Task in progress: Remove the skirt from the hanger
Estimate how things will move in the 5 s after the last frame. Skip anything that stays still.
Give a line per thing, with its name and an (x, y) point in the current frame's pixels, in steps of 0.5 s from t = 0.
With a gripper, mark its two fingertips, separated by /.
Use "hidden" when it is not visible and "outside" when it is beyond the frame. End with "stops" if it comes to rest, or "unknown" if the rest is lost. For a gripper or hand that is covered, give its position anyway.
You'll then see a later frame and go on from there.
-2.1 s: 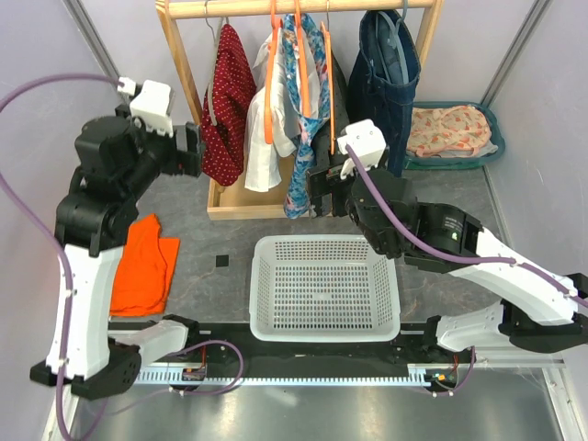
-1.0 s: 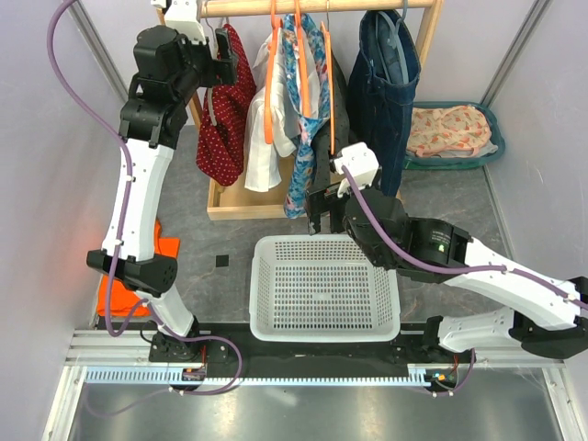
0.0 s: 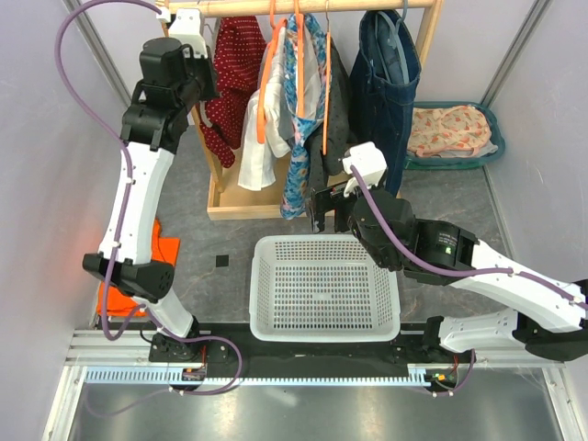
red polka-dot skirt: (231, 86) (216, 131) (215, 193) (232, 227) (237, 223) (262, 227) (284, 215) (235, 180) (239, 199) stops
grey hanger: (209, 62) (195, 109) (196, 165) (207, 192) (214, 184) (225, 180) (233, 176) (213, 166) (213, 168) stops
white skirt: (264, 118) (268, 117) (272, 110) (272, 102) (270, 107) (268, 112) stops
orange plastic hanger: (267, 71) (271, 73) (277, 72) (281, 70) (278, 70) (273, 71) (267, 71) (263, 68) (265, 69) stops
blue floral skirt: (301, 110) (303, 110) (308, 107) (313, 104) (312, 105) (307, 107) stops
robot's left gripper: (215, 73)/(215, 73) (186, 138)/(186, 138) (176, 209)/(177, 210) (190, 223)/(191, 224) (194, 222)/(195, 223) (195, 211)/(196, 212) (204, 201)/(205, 202) (194, 198)/(196, 199) (195, 199)/(196, 200) stops
robot's right gripper: (309, 199)/(348, 186) (310, 197)/(349, 184) (268, 215)/(301, 196) (241, 249)/(263, 219) (249, 238)/(249, 238) (299, 243)/(299, 243) (380, 231)/(380, 230) (462, 210)/(456, 187) (251, 268)/(275, 234) (236, 246)/(264, 212) (245, 209)/(254, 200)

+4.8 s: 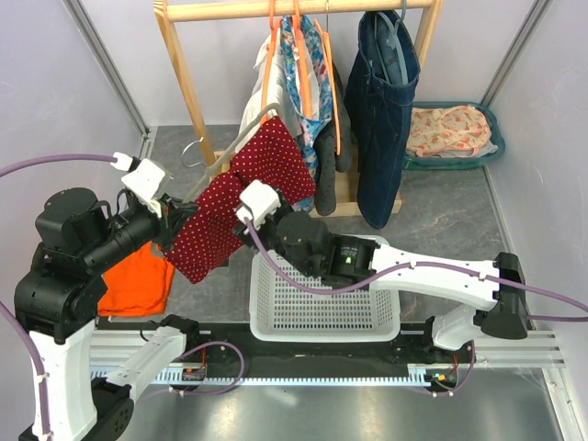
red polka-dot skirt: (239, 198) (238, 198) (277, 213) (372, 252) (337, 258) (311, 264) (319, 272) (322, 274) (323, 281) stops
grey hanger: (214, 171) (213, 171) (210, 181) (194, 177) (187, 192) (179, 178) (182, 130) (197, 86) (195, 64) (198, 56) (199, 55)
white skirt: (267, 112) (267, 112) (261, 113) (251, 117) (249, 114) (251, 113) (254, 116) stops
orange plastic hanger: (267, 71) (267, 71) (264, 69) (257, 65) (257, 62) (258, 63) (260, 66) stops
blue floral skirt: (304, 108) (303, 108) (301, 109) (296, 110) (291, 106) (290, 105) (293, 108) stops
robot's left gripper: (196, 203)/(197, 203) (196, 203)/(197, 204) (199, 209)/(200, 210) (179, 211)/(180, 211) (181, 225)/(182, 226) (152, 209)/(154, 210) (173, 162)/(175, 163) (189, 109)/(190, 109) (191, 89)/(193, 89) (195, 74)/(196, 74) (197, 76)/(198, 76)
robot's right gripper: (239, 223)/(260, 201) (246, 204)/(246, 204) (350, 139)/(350, 139) (353, 182)/(353, 182) (328, 199)/(328, 199) (318, 212)/(318, 212) (329, 225)/(329, 225) (342, 232)/(342, 232) (341, 251)/(341, 251) (331, 258)/(331, 258) (332, 261)/(332, 261)

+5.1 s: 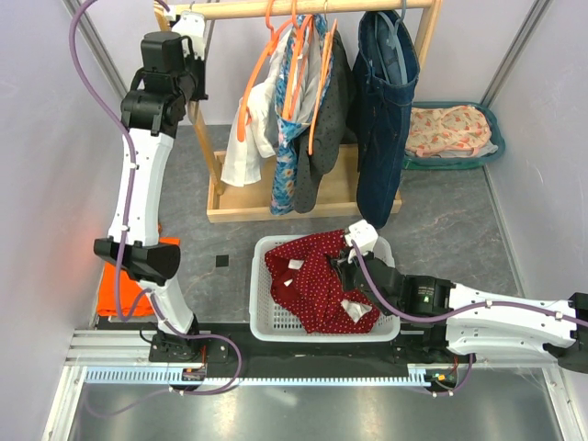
grey hanger: (199, 55) (198, 66) (206, 61) (201, 60) (198, 61) (199, 61) (201, 63) (202, 65) stops
white skirt: (254, 118) (254, 118) (254, 118) (254, 118) (252, 116) (244, 116) (232, 129) (226, 153) (226, 167) (230, 179) (276, 176)
orange plastic hanger: (261, 67) (261, 67) (261, 67) (261, 67) (258, 66) (248, 64) (226, 79) (219, 108) (219, 126) (219, 140) (220, 140)
robot's left gripper: (192, 79)/(203, 81) (155, 78)/(199, 85) (196, 74)/(237, 86) (243, 72)/(273, 81) (257, 75)/(258, 75) (249, 68)/(250, 69) (214, 86)/(215, 86) (201, 132)/(203, 133) (202, 148)/(204, 148) (205, 150)/(206, 150) (206, 154)/(207, 154)
robot's right gripper: (332, 261)/(332, 261) (337, 261)/(337, 261) (340, 266)/(353, 262) (344, 269)/(367, 265) (344, 256)/(370, 253) (345, 234)/(376, 231) (327, 238)/(359, 230) (250, 231)/(282, 212) (205, 234)/(238, 206) (217, 213)/(217, 213) (279, 174)/(279, 174)

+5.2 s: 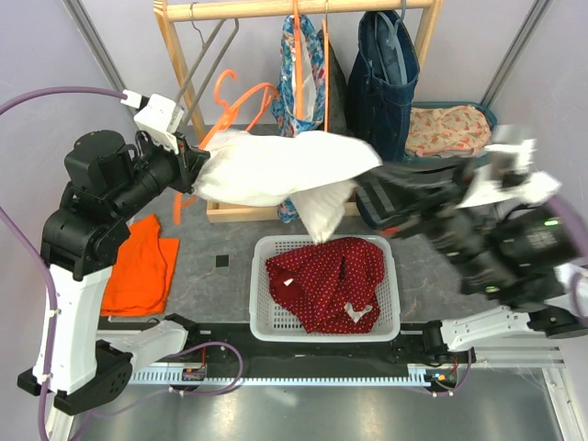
grey hanger: (204, 67) (204, 67) (203, 65) (200, 63) (195, 62) (193, 62) (196, 59) (193, 60) (192, 63) (201, 61) (204, 61)
white skirt: (289, 175) (369, 259) (327, 271) (311, 280) (311, 289) stops
orange plastic hanger: (220, 140) (216, 124) (214, 89) (213, 72) (210, 64) (214, 64) (215, 62) (210, 63) (219, 65) (225, 64) (226, 63)
robot's left gripper: (206, 151)/(207, 152) (205, 138)/(206, 138) (205, 97)/(207, 98) (217, 72)/(218, 73) (209, 65)/(211, 65) (203, 76)/(205, 76) (168, 73)/(212, 76) (215, 49)/(256, 59) (269, 77)/(306, 86) (276, 91)/(309, 100) (288, 98)/(295, 100)
robot's right gripper: (344, 159)/(344, 159) (354, 180)/(354, 180) (326, 222)/(326, 222) (328, 248)/(328, 248) (334, 270)/(334, 270) (338, 270)/(338, 270) (330, 273)/(351, 267) (332, 274)/(358, 269) stops

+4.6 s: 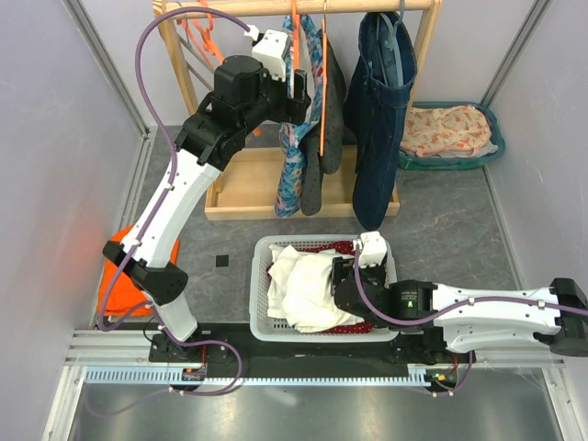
grey hanger: (202, 61) (204, 61) (197, 62) (195, 64) (193, 65) stops
orange plastic hanger: (224, 64) (226, 63) (216, 66) stops
blue floral skirt: (298, 110) (289, 109) (278, 120) (265, 140) (245, 158) (218, 169) (227, 181) (235, 209) (235, 213) stops
orange plastic hanger: (296, 58) (293, 55) (287, 63) (272, 81) (247, 100) (213, 117) (224, 132) (226, 169) stops
robot's left gripper: (278, 92)/(309, 100) (288, 98)/(294, 100) (275, 85)/(279, 87) (248, 76)/(253, 77) (215, 132)/(220, 134) (178, 146)/(183, 149) (189, 148)/(194, 151) (174, 195)/(177, 200) (179, 201)/(182, 205) stops
robot's right gripper: (333, 270)/(360, 265) (333, 270)/(360, 265) (334, 269)/(361, 265) (336, 269)/(363, 265) (324, 261)/(358, 254) (323, 284)/(356, 270) (322, 256)/(349, 246) (339, 139)/(386, 132) (278, 155)/(311, 144) (300, 153)/(329, 147) (297, 152)/(303, 150)

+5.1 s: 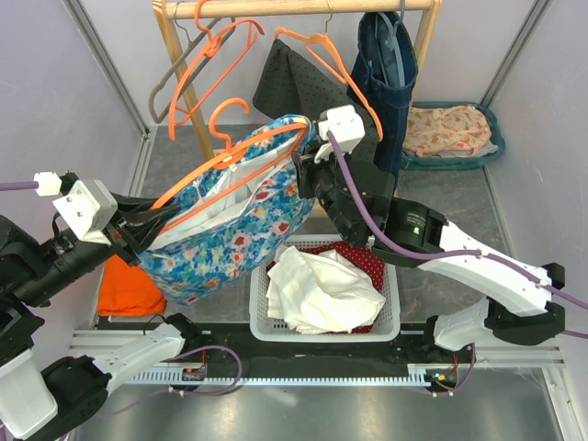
blue floral skirt: (231, 213) (247, 206) (233, 224) (234, 231) (246, 231) (258, 252) (263, 262) (272, 261) (281, 260) (297, 268) (308, 279)
orange plastic hanger: (226, 172) (227, 170) (226, 180) (227, 181) (232, 189) (235, 205) (238, 207) (241, 204) (245, 201) (260, 206) (269, 228)
robot's left gripper: (180, 198)/(183, 202) (185, 194)/(188, 198) (187, 199)/(190, 203) (191, 200)/(194, 204) (189, 209)/(192, 213) (190, 222)/(193, 228) (187, 198)/(204, 232) (198, 178)/(214, 209) (202, 165)/(219, 194) (208, 182)/(216, 196) (217, 195)/(217, 195)
robot's right gripper: (294, 152)/(298, 151) (301, 107)/(302, 107) (240, 182)/(240, 182) (257, 192)/(296, 168) (333, 186)/(372, 147) (287, 189)/(305, 157) (302, 191)/(303, 189) (301, 187)/(302, 186) (305, 187)/(306, 185) (323, 188)/(347, 157) (351, 187)/(377, 163)

